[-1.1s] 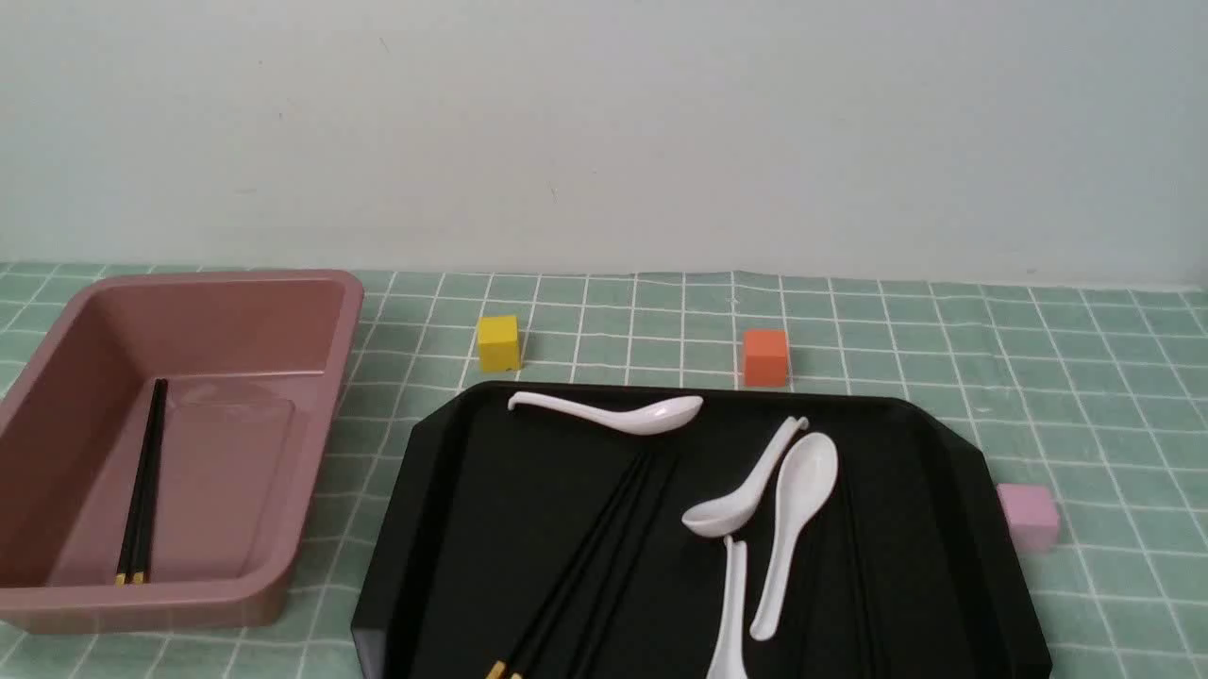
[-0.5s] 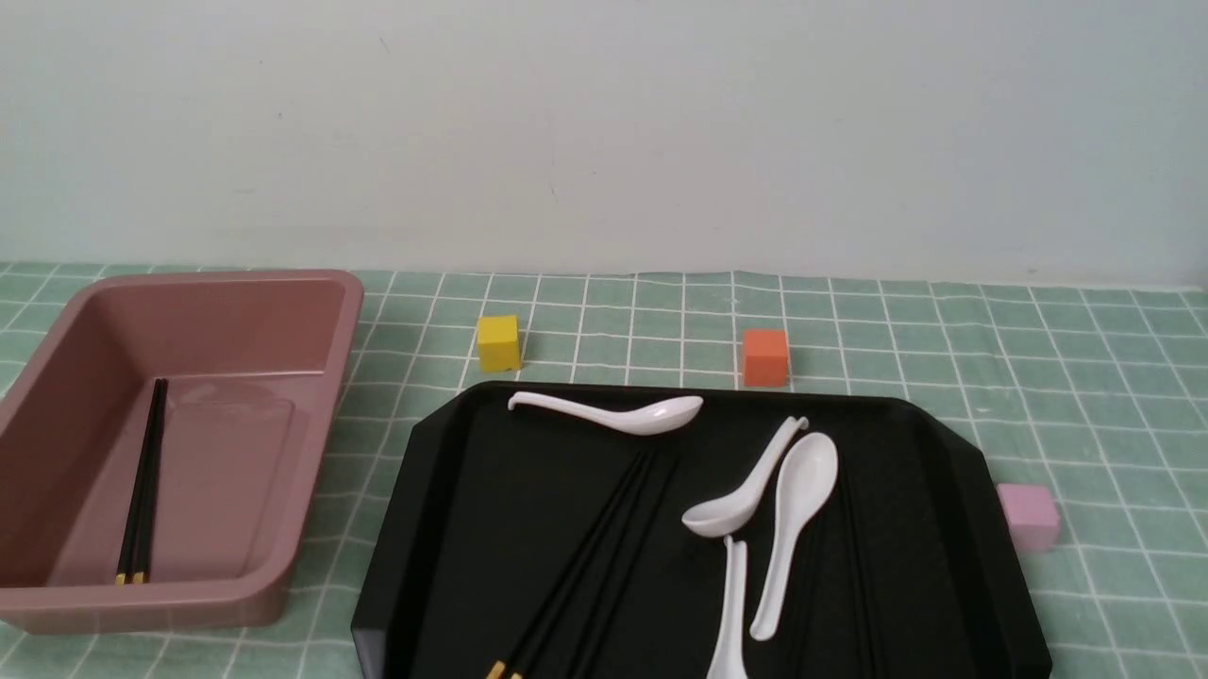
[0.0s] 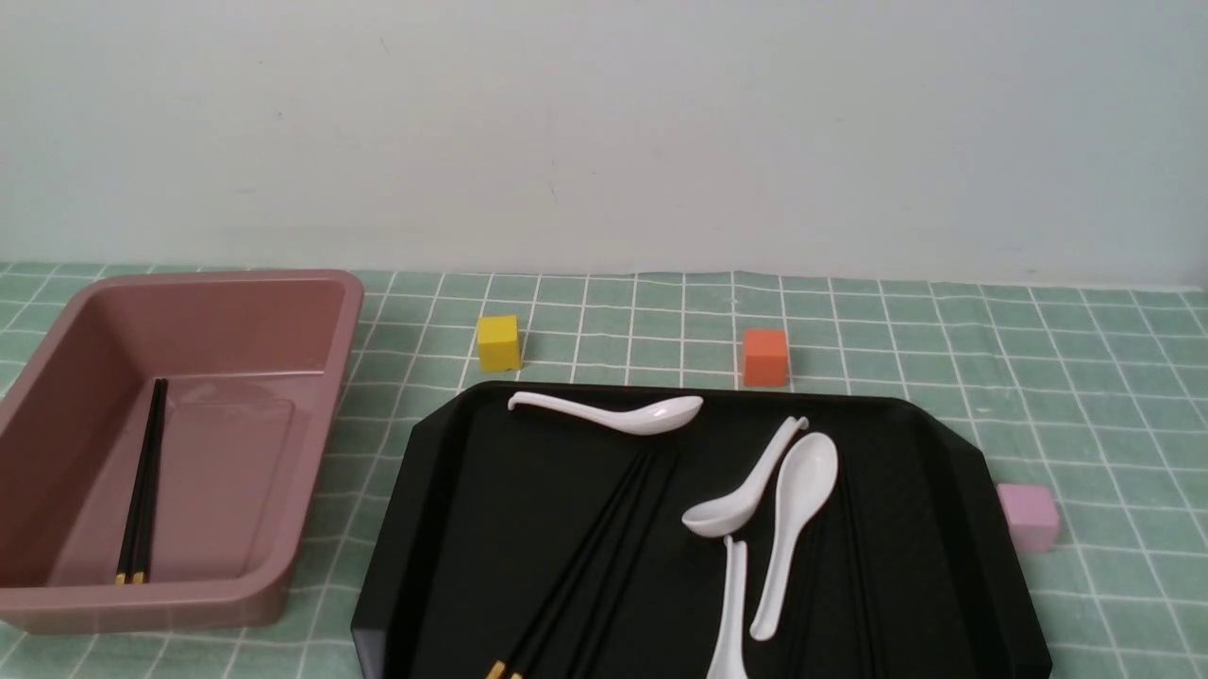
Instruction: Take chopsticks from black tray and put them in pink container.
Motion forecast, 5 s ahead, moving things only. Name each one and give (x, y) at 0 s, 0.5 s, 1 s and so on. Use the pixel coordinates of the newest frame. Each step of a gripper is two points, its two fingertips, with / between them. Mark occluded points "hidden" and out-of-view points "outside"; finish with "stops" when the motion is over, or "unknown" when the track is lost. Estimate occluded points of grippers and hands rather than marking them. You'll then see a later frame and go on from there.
black chopstick with gold end: (564, 568) (564, 568) (564, 568) (564, 568) (564, 568) (564, 568) (564, 568) (565, 568) (538, 543) (293, 366) (154, 412)
black chopstick with gold end: (581, 568) (581, 568) (581, 568) (581, 568) (581, 568) (581, 568) (581, 568) (581, 568) (549, 543) (302, 368) (173, 411)
robot's left gripper: outside outside (5, 553)/(5, 553) (262, 676)/(262, 676) outside (473, 666)/outside (478, 659)/outside outside (494, 677)/outside (211, 466)/(238, 461) (168, 490)/(191, 484)

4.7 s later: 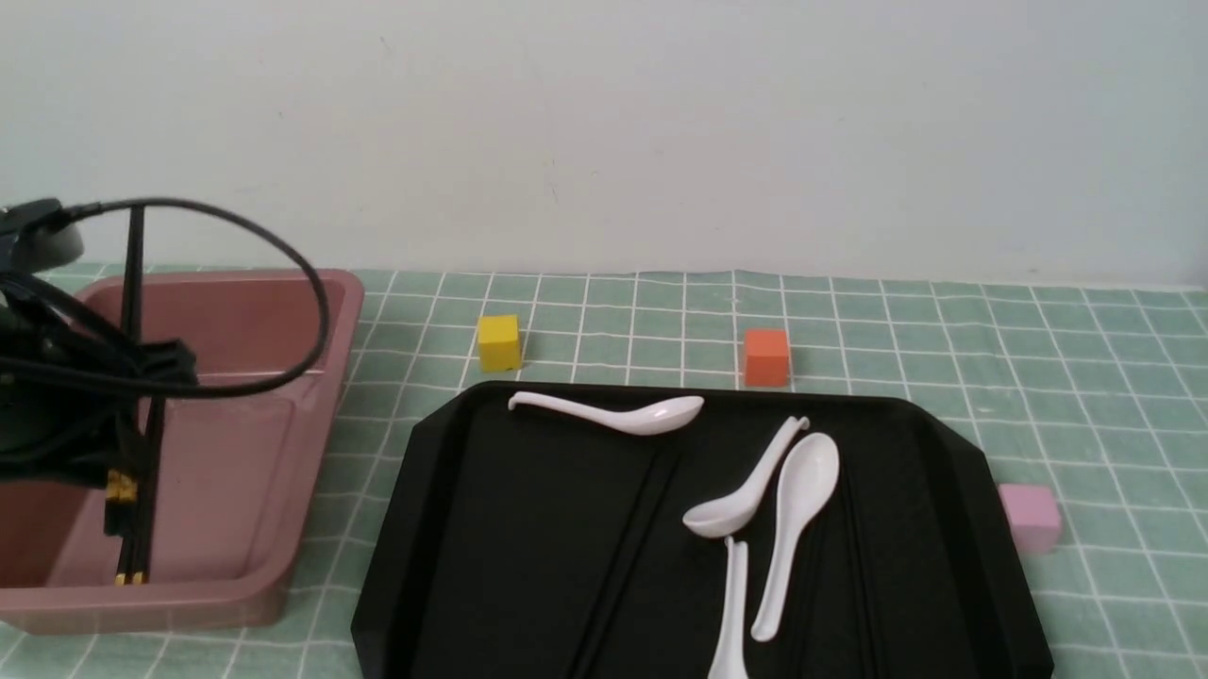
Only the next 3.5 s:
black chopstick with gold end: (125, 355) (180, 463) (191, 485) stops
black chopstick with gold end: (132, 355) (209, 460) (226, 481) stops
robot's left gripper: (110, 472)/(136, 464) (168, 506)/(212, 493) (109, 483)/(109, 483) (152, 673)/(152, 673) outside outside outside outside

